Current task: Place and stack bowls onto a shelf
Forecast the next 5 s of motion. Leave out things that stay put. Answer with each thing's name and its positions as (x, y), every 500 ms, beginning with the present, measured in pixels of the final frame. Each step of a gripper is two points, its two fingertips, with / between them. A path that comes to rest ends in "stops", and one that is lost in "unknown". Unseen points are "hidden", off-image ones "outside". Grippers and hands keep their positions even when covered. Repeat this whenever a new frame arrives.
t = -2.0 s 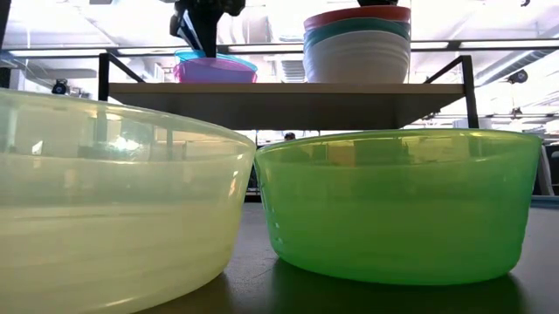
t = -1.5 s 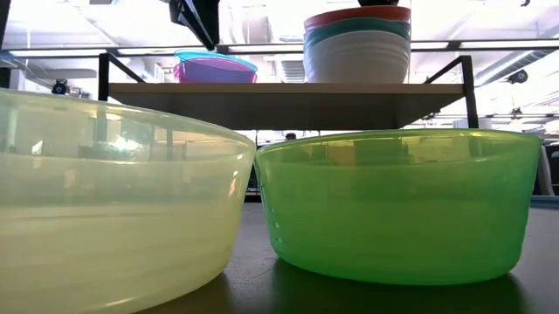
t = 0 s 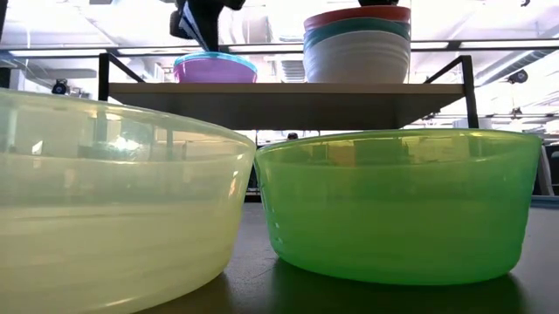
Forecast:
translucent yellow bowl: (114, 201) (114, 201) (114, 201) (114, 201) (114, 201) (107, 206) (110, 198) (156, 96) (251, 25) (257, 27) (257, 24)
translucent green bowl: (397, 206) (397, 206) (397, 206) (397, 206) (397, 206) (397, 206) (397, 206) (434, 206) (444, 206) stops
left gripper: (215, 54)/(209, 54) outside outside outside (150, 63)/(109, 61) (150, 166)/(132, 187) (112, 209)/(109, 221) outside outside outside (272, 9)/(268, 8)

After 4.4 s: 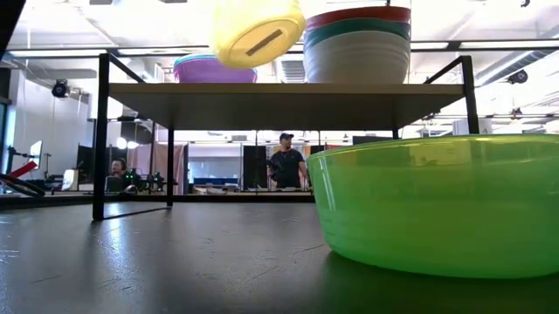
translucent blue bowl: (215, 71) (215, 71) (215, 71) (215, 71) (206, 63) (212, 68) (213, 68) (216, 67) stops
translucent yellow bowl: (257, 29) (257, 21) (257, 34) (240, 30) (196, 54) (203, 42) (211, 52) (217, 60) stops
left gripper: outside (272, 4)/(267, 3) (273, 27)/(269, 27) (252, 22)/(248, 21) (204, 51)/(199, 48) (219, 40)/(216, 38) (230, 50)/(224, 48) (238, 35)/(228, 40) outside outside outside

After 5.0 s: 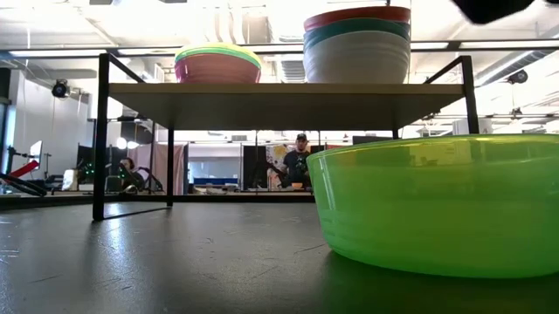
translucent green bowl: (444, 206) (400, 204) (374, 203) (374, 203) (374, 203) (389, 202) (404, 168) (394, 42) (407, 5) (455, 17) (449, 9)
right gripper: outside outside (490, 116)/(555, 126) (454, 145)/(529, 157) (451, 178)/(503, 190) (463, 198)/(493, 208) (474, 179)/(485, 186) (459, 61)/(468, 64) outside outside outside

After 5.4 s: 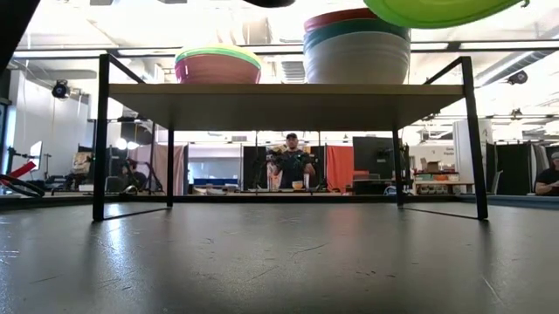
translucent green bowl: (444, 2) hidden hidden hidden hidden hidden hidden (290, 0) (268, 3) (233, 21) (214, 36)

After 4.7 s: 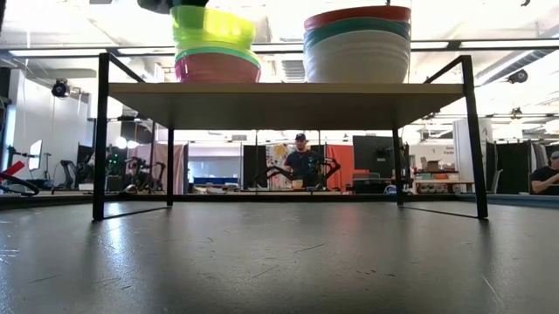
translucent green bowl: (212, 31) (214, 39) (217, 47) (218, 53) stops
left gripper: (190, 26)/(194, 27) (189, 34)/(195, 35) (189, 42)/(195, 42) (189, 48)/(196, 48) outside outside outside outside outside outside outside

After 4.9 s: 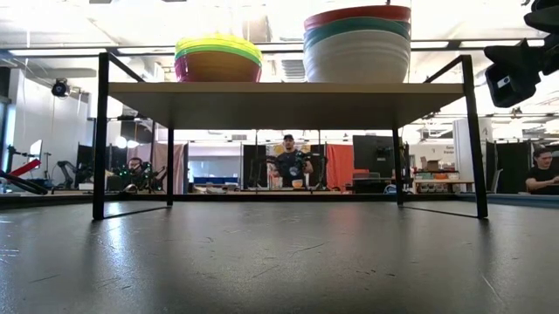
translucent blue bowl: (218, 65) (213, 59) (209, 53) (210, 50) (219, 51) (227, 52) (248, 69) stops
translucent pink bowl: (218, 68) (215, 62) (213, 57) (215, 54) (223, 55) (231, 56) (247, 72) stops
translucent yellow bowl: (218, 60) (212, 55) (206, 49) (205, 46) (214, 47) (224, 48) (248, 65) stops
translucent green bowl: (218, 55) (210, 50) (201, 45) (200, 42) (209, 42) (219, 43) (247, 60) (248, 65) stops
left gripper: outside outside outside (198, 47)/(189, 57) (217, 38)/(209, 48) (236, 30)/(228, 39) (240, 26)/(233, 38) (214, 27)/(210, 40) (180, 17)/(184, 34) (154, 7)/(164, 25) (137, 2)/(149, 22)

